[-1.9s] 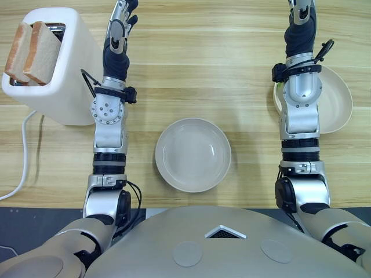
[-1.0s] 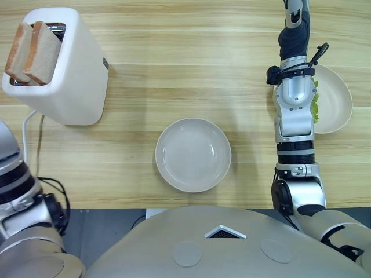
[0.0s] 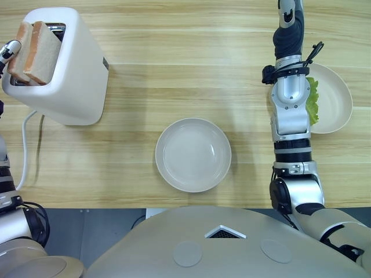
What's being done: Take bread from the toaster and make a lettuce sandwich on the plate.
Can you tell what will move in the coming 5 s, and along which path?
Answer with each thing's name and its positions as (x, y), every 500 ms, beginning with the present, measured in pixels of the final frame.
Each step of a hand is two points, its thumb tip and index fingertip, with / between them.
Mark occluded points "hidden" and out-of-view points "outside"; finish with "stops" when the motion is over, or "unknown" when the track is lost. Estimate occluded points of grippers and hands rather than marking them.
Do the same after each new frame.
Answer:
white bread slice: (23, 54) (27, 55) (29, 54) (30, 57) (25, 52) (15, 29) (75, 16) (170, 53) (189, 151) (175, 152) (176, 152)
round gray-beige plate: (193, 155) (193, 155) (193, 155) (193, 155) (193, 155) (193, 155) (193, 155) (193, 155) (190, 155) (176, 155) (176, 155)
left robot hand: (19, 43)/(0, 30) (28, 42)/(8, 30) (34, 41)/(12, 30) (38, 48)/(19, 36) (32, 54)/(21, 39) outside outside (150, 33)/(140, 29) (191, 137)/(198, 126) (180, 129)/(187, 118) (173, 71)/(188, 61)
right robot hand: (286, 0)/(281, 0) (287, 0)/(282, 0) (288, 0)/(283, 0) (292, 0)/(286, 0) (294, 0)/(288, 0) (292, 0)/(286, 0) (302, 0)/(295, 0) (321, 0)/(313, 0) outside outside outside

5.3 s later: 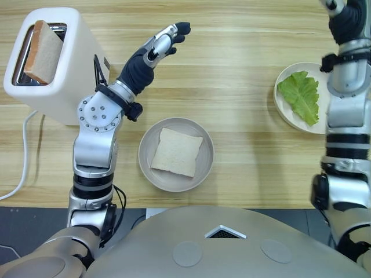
green lettuce leaf: (300, 96) (300, 96) (305, 96) (311, 96) (312, 94) (310, 91) (310, 91) (310, 87) (306, 73) (288, 57) (236, 87)
left robot hand: (169, 37)/(189, 26) (147, 16)/(159, 0) (152, 19)/(165, 2) (157, 22)/(171, 4) (159, 24)/(174, 5) (159, 24)/(174, 4) (159, 24)/(173, 3) (157, 25)/(171, 1) (156, 26)/(168, 1) (153, 24)/(163, 3) (143, 9)/(147, 0)
right robot hand: (322, 0)/(336, 0) (317, 83)/(341, 57) (317, 87)/(334, 65) (318, 91)/(326, 73) (312, 88)/(323, 69) (305, 83)/(325, 61) (314, 90)/(327, 74) (322, 83)/(325, 75) (318, 64)/(320, 59) (307, 51)/(307, 44) (261, 77)/(256, 68)

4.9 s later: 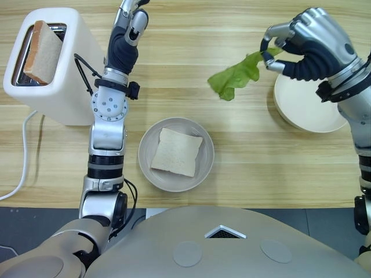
white bread slice: (177, 152) (177, 152) (177, 152) (177, 152) (177, 152) (177, 152) (177, 152) (177, 147) (178, 142) (179, 137) (179, 137)
green lettuce leaf: (241, 73) (216, 145) (208, 163) (206, 162) (206, 161) (201, 164) (195, 169) (190, 156) (185, 144) (181, 131) (181, 131)
round gray-beige plate: (176, 155) (176, 155) (176, 155) (176, 155) (176, 155) (176, 155) (176, 155) (177, 148) (178, 141) (179, 134) (179, 134)
left robot hand: (143, 11)/(148, 0) (140, 2)/(142, 0) (144, 0)/(145, 0) (150, 1)/(150, 0) (156, 1)/(155, 0) (159, 1)/(158, 0) (161, 0)/(161, 0) (162, 0)/(161, 0) (163, 0)/(161, 0) (163, 1)/(162, 0) (105, 34)/(77, 14)
right robot hand: (267, 63)/(264, 54) (234, 134)/(227, 126) (221, 151)/(212, 144) (220, 149)/(210, 142) (221, 145)/(211, 139) (210, 149)/(200, 144) (197, 155)/(187, 152) (194, 146)/(182, 134) (191, 136)/(177, 117) (188, 126)/(172, 99) (208, 121)/(196, 92)

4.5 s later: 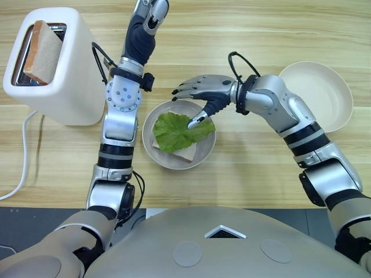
white bread slice: (43, 53) (43, 53) (44, 53) (44, 48) (35, 27) (50, 23) (190, 131) (181, 141) (180, 139) (180, 131) (179, 129)
green lettuce leaf: (181, 131) (181, 131) (181, 131) (181, 131) (181, 131) (181, 131) (181, 131) (185, 136) (189, 131) (188, 125) (187, 123)
left robot hand: (163, 1)/(162, 0) (105, 34)/(77, 14) (65, 55)/(29, 28) (50, 49)/(30, 31) (27, 15)/(12, 3) outside (193, 122)/(194, 106) (185, 130)/(189, 116) (189, 123)/(195, 107) (182, 126)/(190, 109) (164, 145)/(173, 129)
right robot hand: (188, 126)/(172, 99) (208, 121)/(196, 92) (219, 118)/(209, 87) (214, 120)/(205, 89) (219, 118)/(212, 88) (259, 88)/(262, 58) (272, 65)/(283, 37) (261, 69)/(271, 40) (250, 77)/(256, 48) (239, 100)/(239, 75) (228, 131)/(225, 114)

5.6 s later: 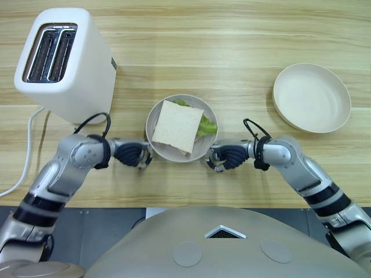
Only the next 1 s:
white bread slice: (180, 131) (181, 85) (181, 57)
white bread slice: (177, 127) (180, 80) (181, 52)
green lettuce leaf: (186, 121) (185, 74) (184, 46)
round gray-beige plate: (181, 128) (182, 83) (182, 56)
left robot hand: (143, 167)/(152, 153) (169, 81)/(159, 58) (185, 30)/(164, 0)
right robot hand: (216, 169)/(208, 160) (218, 90)/(220, 77) (220, 42)/(227, 28)

